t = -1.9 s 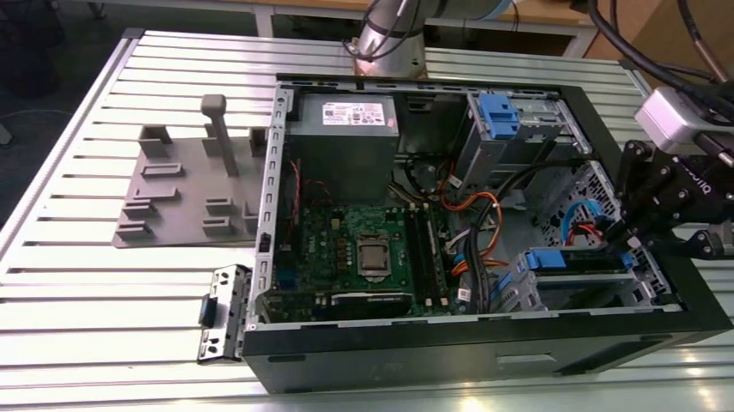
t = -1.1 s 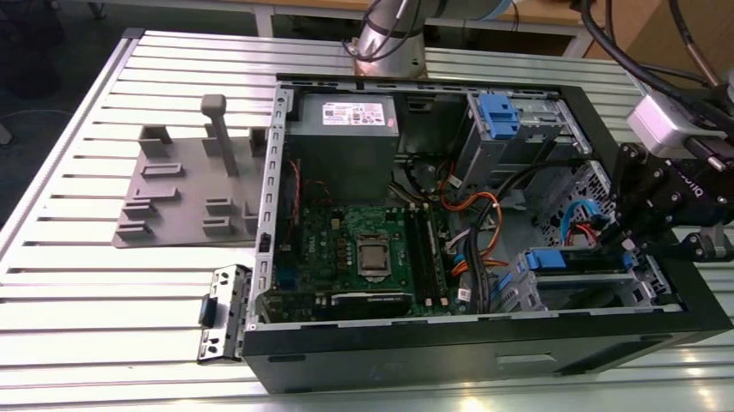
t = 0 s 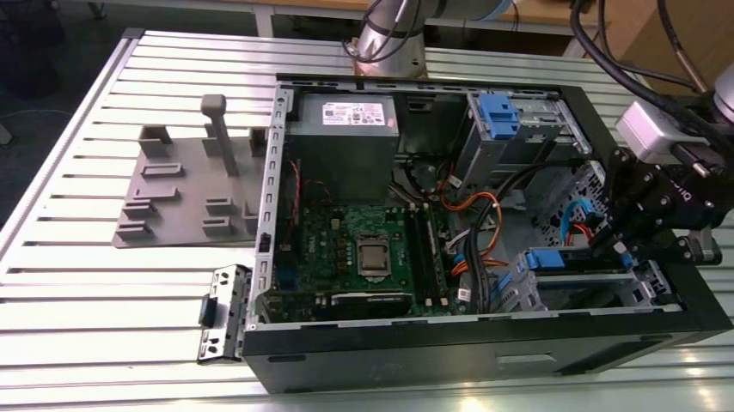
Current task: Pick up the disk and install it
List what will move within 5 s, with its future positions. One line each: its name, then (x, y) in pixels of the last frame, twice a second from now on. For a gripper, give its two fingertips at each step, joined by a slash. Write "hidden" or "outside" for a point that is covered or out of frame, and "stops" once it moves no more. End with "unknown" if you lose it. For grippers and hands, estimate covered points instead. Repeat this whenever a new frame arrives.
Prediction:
gripper: (599, 247)/(602, 253) (598, 247)/(602, 254) (599, 242)/(606, 255) (607, 234)/(614, 247) (610, 235)/(612, 238) (621, 236)/(621, 236) (631, 231)/(631, 231) (639, 224)/(639, 224) stops

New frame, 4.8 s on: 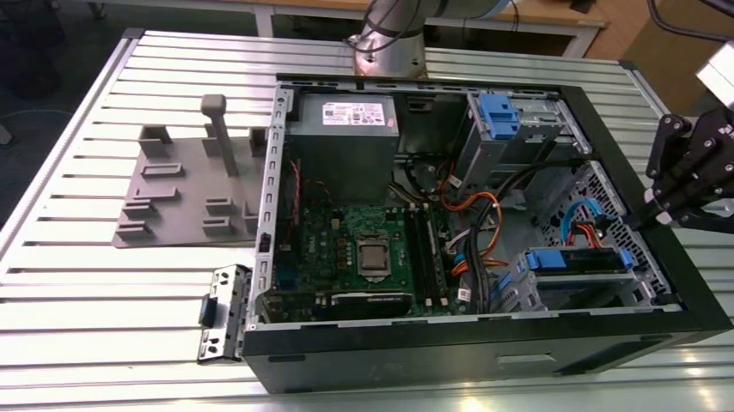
gripper: (639, 223)/(639, 224) (635, 217)/(643, 231) (632, 209)/(648, 237) (619, 209)/(635, 237) (609, 210)/(624, 238) (602, 215)/(615, 242) (601, 215)/(614, 243) (603, 222)/(610, 237) (605, 227)/(608, 232) (605, 227)/(607, 232) (599, 231)/(602, 236)

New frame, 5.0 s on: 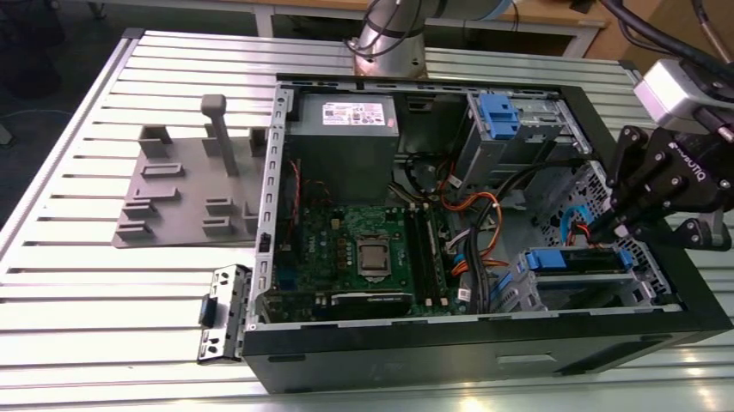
gripper: (599, 231)/(602, 236) (596, 236)/(599, 242) (594, 238)/(597, 243) (593, 240)/(595, 245) (592, 242)/(594, 247) (590, 244)/(593, 249) (589, 245)/(592, 250) stops

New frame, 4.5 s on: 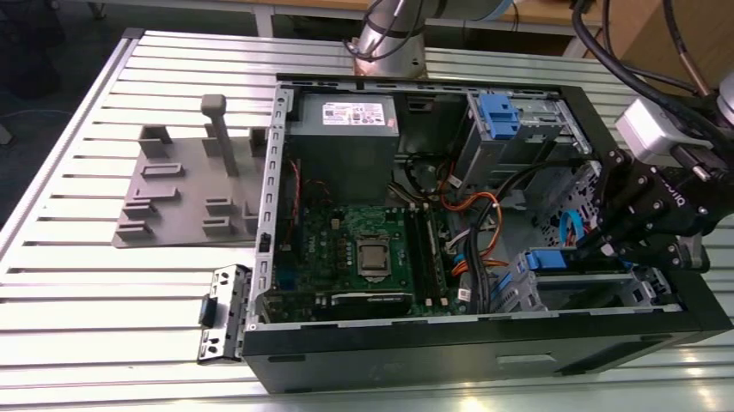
gripper: (587, 250)/(589, 255) (587, 250)/(589, 255) (587, 250)/(589, 255) (585, 248)/(590, 259) (584, 245)/(592, 262) (592, 238)/(600, 255) (597, 233)/(605, 250) (599, 239)/(601, 243) (600, 239)/(601, 243) (598, 236)/(603, 246) (596, 230)/(606, 252)

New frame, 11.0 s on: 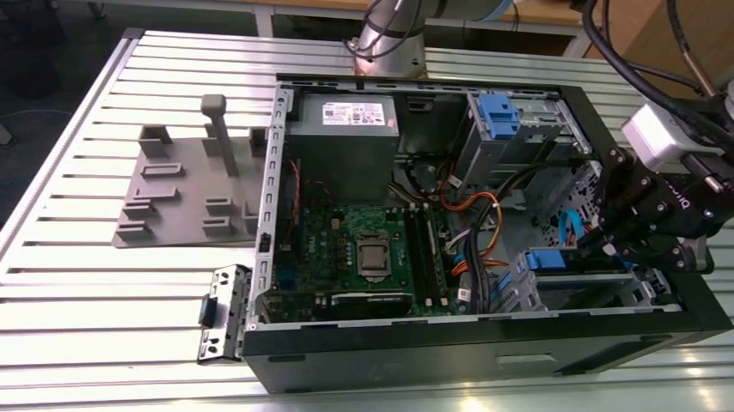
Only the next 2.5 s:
gripper: (588, 247)/(590, 252) (587, 247)/(590, 252) (587, 243)/(593, 254) (597, 232)/(603, 244) (599, 237)/(601, 240) (610, 238)/(610, 238)

